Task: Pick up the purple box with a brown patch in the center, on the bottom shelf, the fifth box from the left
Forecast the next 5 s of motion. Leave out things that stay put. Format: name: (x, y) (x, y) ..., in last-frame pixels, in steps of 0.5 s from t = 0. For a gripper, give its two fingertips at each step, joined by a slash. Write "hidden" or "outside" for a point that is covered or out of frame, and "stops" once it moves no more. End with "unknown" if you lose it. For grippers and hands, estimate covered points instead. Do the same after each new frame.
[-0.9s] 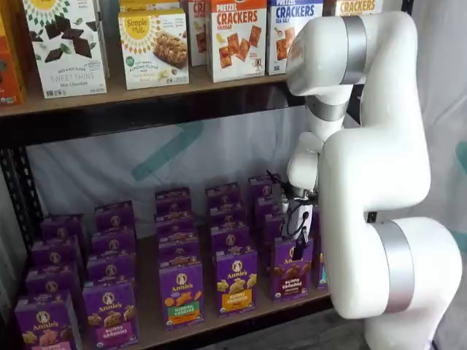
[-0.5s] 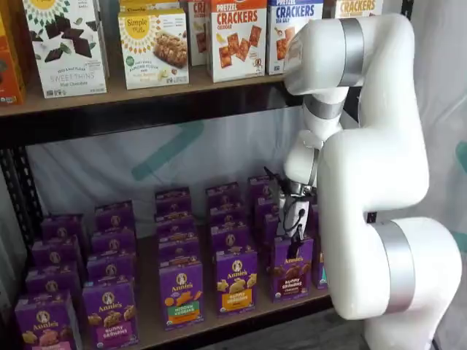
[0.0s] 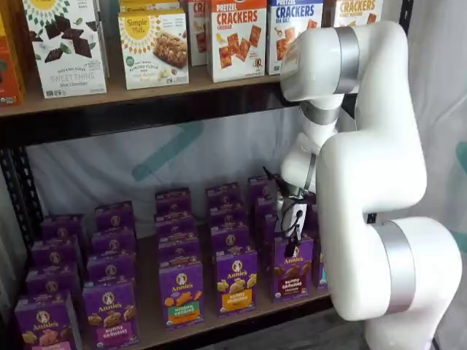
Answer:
gripper: (288, 257)/(287, 241) (290, 258)/(289, 242) (294, 260)/(291, 244) (295, 263)/(291, 247) (293, 264)/(291, 250) (292, 263)/(291, 254) (291, 263)/(291, 254) stops

